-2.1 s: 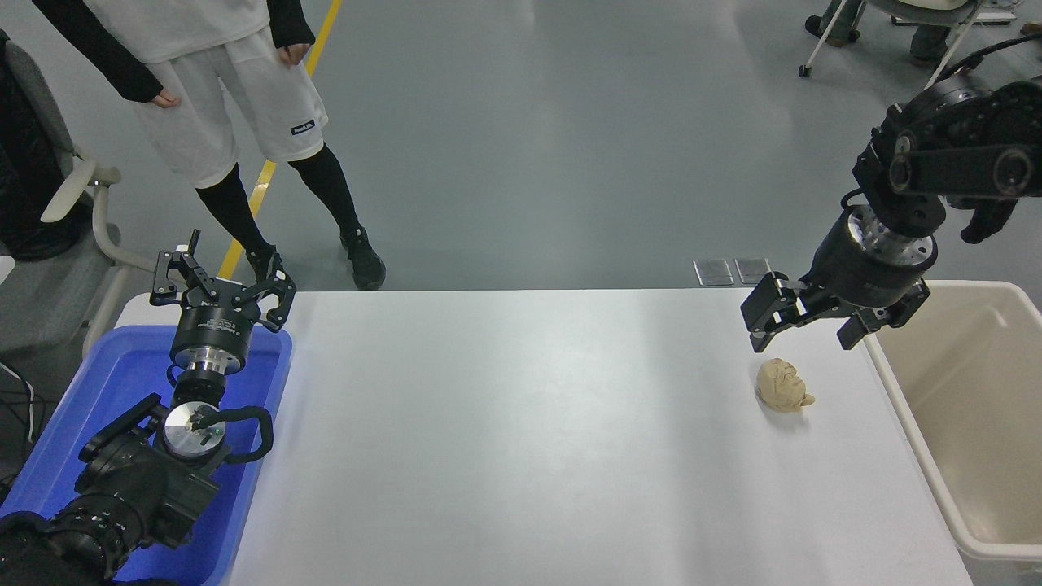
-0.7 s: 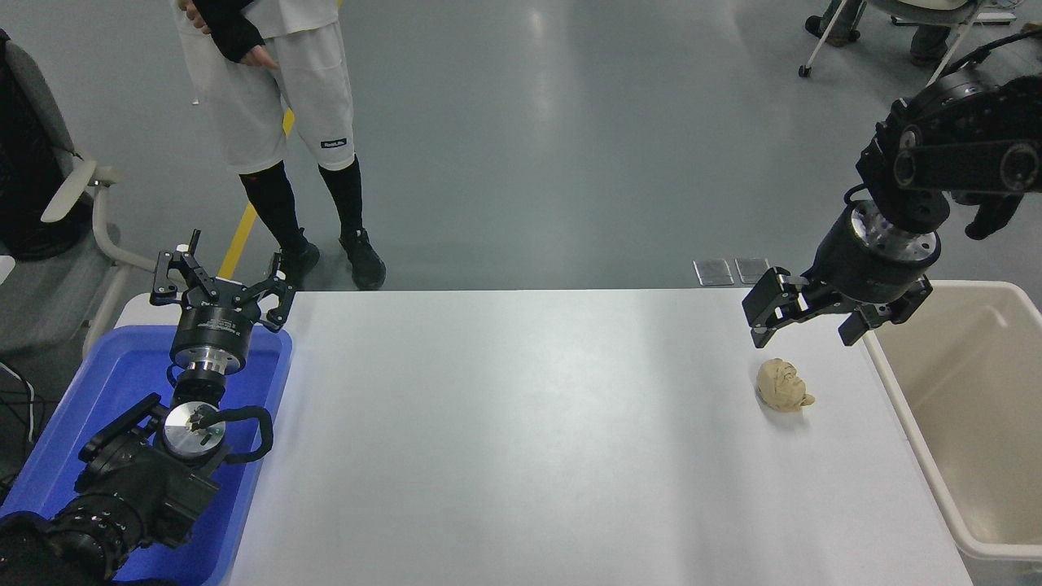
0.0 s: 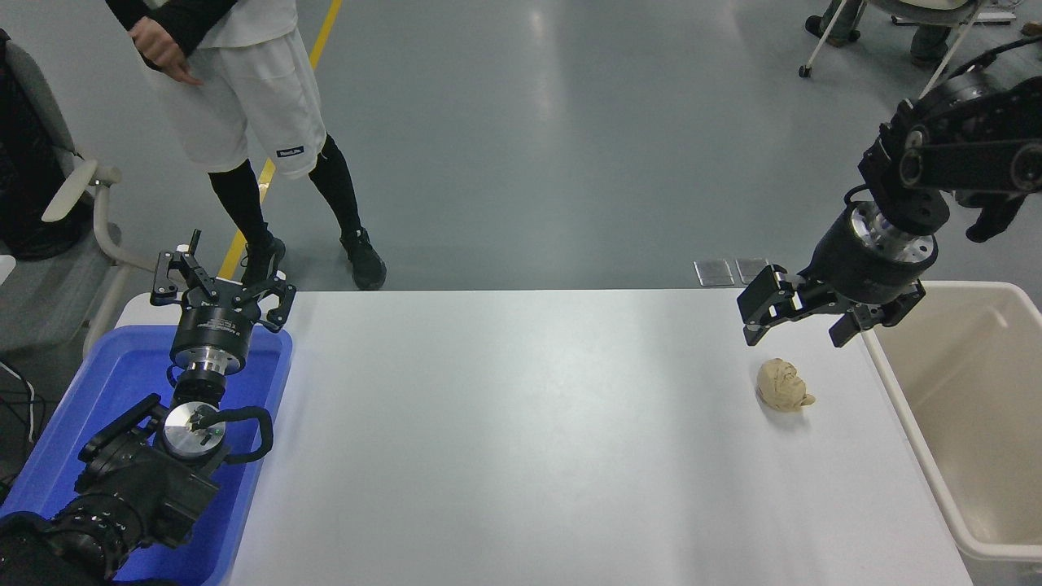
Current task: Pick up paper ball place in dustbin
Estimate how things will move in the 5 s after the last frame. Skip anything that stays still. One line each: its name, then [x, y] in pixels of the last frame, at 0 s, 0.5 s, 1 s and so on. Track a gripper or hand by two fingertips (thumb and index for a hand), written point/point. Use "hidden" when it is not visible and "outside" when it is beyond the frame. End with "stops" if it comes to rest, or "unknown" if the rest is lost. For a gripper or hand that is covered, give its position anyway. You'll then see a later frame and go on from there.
left hand: [184, 60]/[197, 83] [100, 89]/[107, 102] [88, 91]/[96, 105] [78, 94]/[83, 109] [73, 96]/[63, 118] [85, 88]/[83, 98] [81, 83]/[75, 93] [81, 83]/[75, 93] [80, 84]/[75, 95] [77, 91]/[76, 104] [86, 94]/[81, 114]
right hand: [138, 39]/[151, 59] [248, 81]/[256, 89] [220, 84]/[228, 94] [209, 89]/[217, 98] stops
robot's right gripper: [754, 336]/[833, 338] [749, 333]/[822, 337] [750, 321]/[818, 324] [756, 327]/[819, 334] [749, 353]/[810, 361] [754, 356]/[814, 362] [750, 363]/[810, 366] [749, 375]/[807, 375] [754, 384]/[807, 383] [777, 386]/[778, 386] [772, 391]/[772, 391]

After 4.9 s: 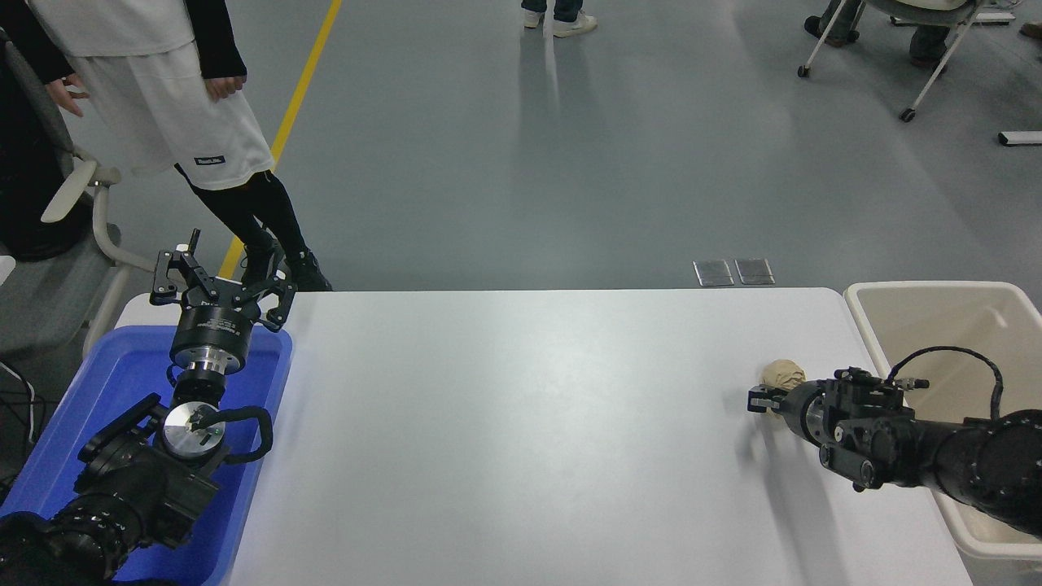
crumpled brown paper ball: [785, 386] [796, 381] [822, 400] [866, 367] [914, 301] [963, 242] hidden hidden hidden hidden hidden
left hand: [86, 94]/[81, 114] outside outside outside outside outside [47, 15]/[41, 26] [50, 18]/[44, 31] [58, 39]/[48, 50] [64, 49]/[55, 59] [69, 53]/[59, 63]
robot's right gripper: [773, 392]/[773, 392] [785, 386]/[785, 386] [813, 407]/[813, 407] [853, 373]/[853, 373] [893, 279]/[893, 279] [973, 233]/[973, 233] outside outside outside outside outside

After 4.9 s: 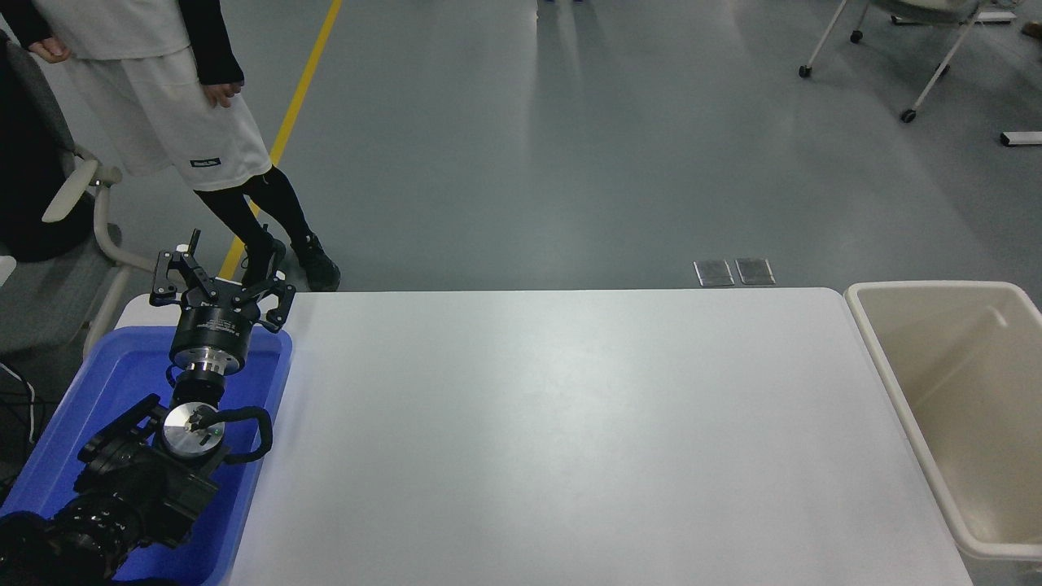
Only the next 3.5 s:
left hand: [68, 52]/[59, 62] [72, 57]/[60, 67] [74, 64]/[63, 74] [82, 66]/[72, 77] [99, 54]/[86, 65] [102, 31]/[88, 41] [134, 9]/[123, 21] [200, 2]/[187, 10]
right hand: [208, 98]/[220, 107] [205, 101]/[217, 109] [209, 101]/[220, 109] [146, 82]/[156, 93] [41, 37]/[51, 53] [62, 17]/[73, 33] [136, 18]/[145, 28] [168, 2]/[176, 8]
robot's right gripper: outside outside outside outside outside [989, 235]/[953, 295] [885, 207]/[831, 257] [792, 216]/[737, 261]

